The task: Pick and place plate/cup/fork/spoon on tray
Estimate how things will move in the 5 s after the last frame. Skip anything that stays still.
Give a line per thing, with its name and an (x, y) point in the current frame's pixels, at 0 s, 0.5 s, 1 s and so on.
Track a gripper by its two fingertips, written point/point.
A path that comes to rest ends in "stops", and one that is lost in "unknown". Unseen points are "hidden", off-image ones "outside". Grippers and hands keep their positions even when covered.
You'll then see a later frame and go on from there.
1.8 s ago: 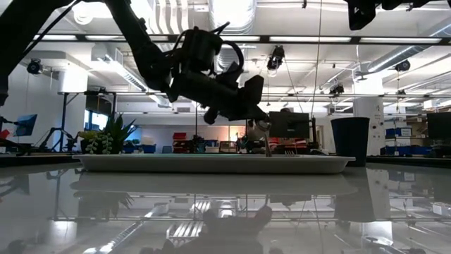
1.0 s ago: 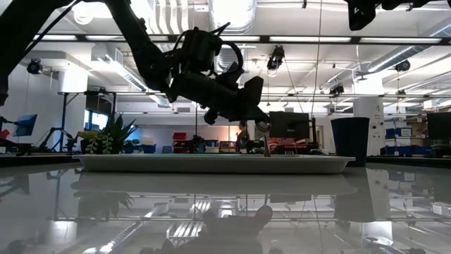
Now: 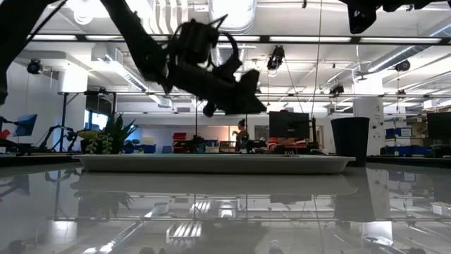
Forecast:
robot's left gripper: (257, 110)/(262, 108) (221, 43)/(222, 41) (178, 19)/(178, 17) (169, 12)/(169, 10) outside outside stops
robot's right gripper: outside (309, 9)/(309, 9) (282, 64)/(282, 64) (274, 116)/(274, 116) (281, 148)/(281, 148) (278, 161)/(278, 161) (265, 155)/(265, 155) (281, 148)/(281, 148) (288, 160)/(288, 160) (279, 160)/(279, 160) (266, 160)/(266, 160)

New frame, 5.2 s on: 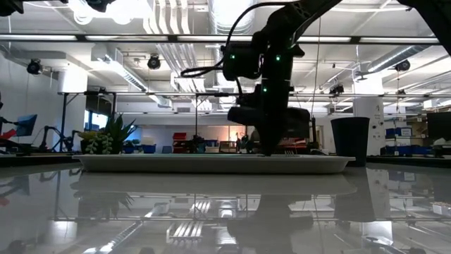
dark blue cup: (350, 141) (350, 141) (350, 141) (350, 141) (350, 141) (350, 141) (350, 141) (350, 141) (350, 141) (347, 138) (322, 120)
robot's right gripper: (264, 154)/(264, 154) (278, 158)/(278, 158) (277, 160)/(277, 160) (278, 165)/(278, 165) (269, 163)/(269, 163) (268, 144)/(268, 144) (302, 99)/(302, 99) (321, 106)/(330, 104) (328, 127)/(338, 122) (333, 127)/(334, 127) (304, 109)/(304, 109)

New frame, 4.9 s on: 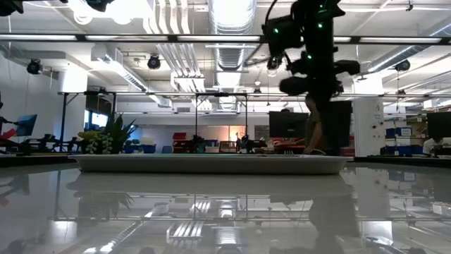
dark blue cup: (335, 123) (268, 108) (256, 107) (253, 118) (249, 130) (248, 135) (247, 137) stops
robot's left gripper: outside outside outside outside outside outside outside outside outside (128, 37)/(124, 32) (109, 23)/(103, 19)
robot's right gripper: (319, 113)/(319, 113) (260, 91)/(260, 91) (249, 88)/(249, 88) (242, 103)/(242, 103) (239, 116)/(239, 116) (237, 120)/(237, 120) (237, 123)/(237, 123) (234, 122)/(238, 122) (228, 84)/(232, 84) (233, 34)/(235, 36) (280, 35)/(279, 38)

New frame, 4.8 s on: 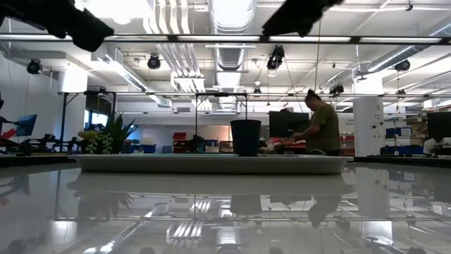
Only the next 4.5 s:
robot's left gripper: (111, 33)/(105, 28) (111, 29)/(105, 24) (111, 42)/(105, 38) (111, 43)/(105, 39) (112, 49)/(106, 45) (114, 58)/(108, 55) (115, 68)/(109, 65) (116, 78)/(110, 75) (116, 86)/(110, 84) (115, 95)/(109, 93)
robot's right gripper: (259, 29)/(260, 32) (306, 40)/(303, 44) (330, 41)/(328, 42) (350, 40)/(350, 40) (368, 24)/(368, 24) (366, 45)/(366, 45) (366, 65)/(366, 65) stops

